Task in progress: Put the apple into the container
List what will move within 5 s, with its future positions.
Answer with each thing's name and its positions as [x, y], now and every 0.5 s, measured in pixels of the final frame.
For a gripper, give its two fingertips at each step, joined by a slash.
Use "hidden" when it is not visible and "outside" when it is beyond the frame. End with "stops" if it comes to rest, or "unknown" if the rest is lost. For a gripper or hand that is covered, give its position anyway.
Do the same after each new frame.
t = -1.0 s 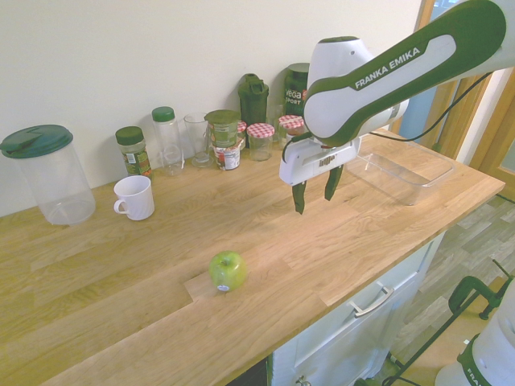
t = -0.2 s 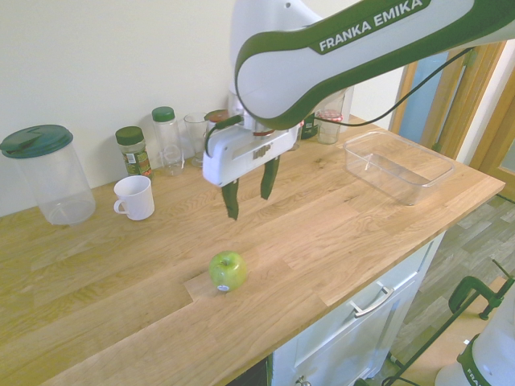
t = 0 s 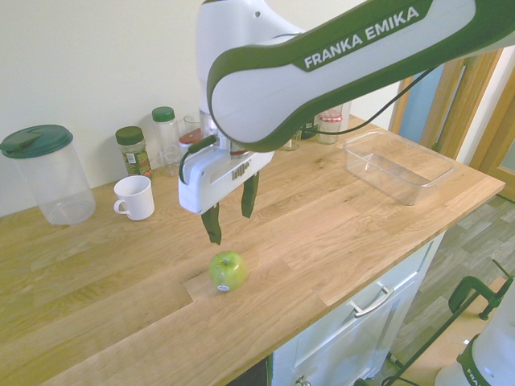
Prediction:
green apple: [228, 271] [228, 271] [225, 273] [224, 274] [222, 257] [303, 159] [361, 137] [385, 145] [389, 161] [388, 170] [386, 172]
robot gripper: [217, 244]/[246, 216] [221, 286]/[240, 248] [218, 295]/[234, 260] [219, 297]/[234, 264] [216, 277]/[233, 248] [293, 173]/[315, 158] [350, 147]/[373, 138] [373, 153]/[397, 147] [377, 167]/[401, 163] [373, 168]/[398, 164] [328, 157]/[355, 146]

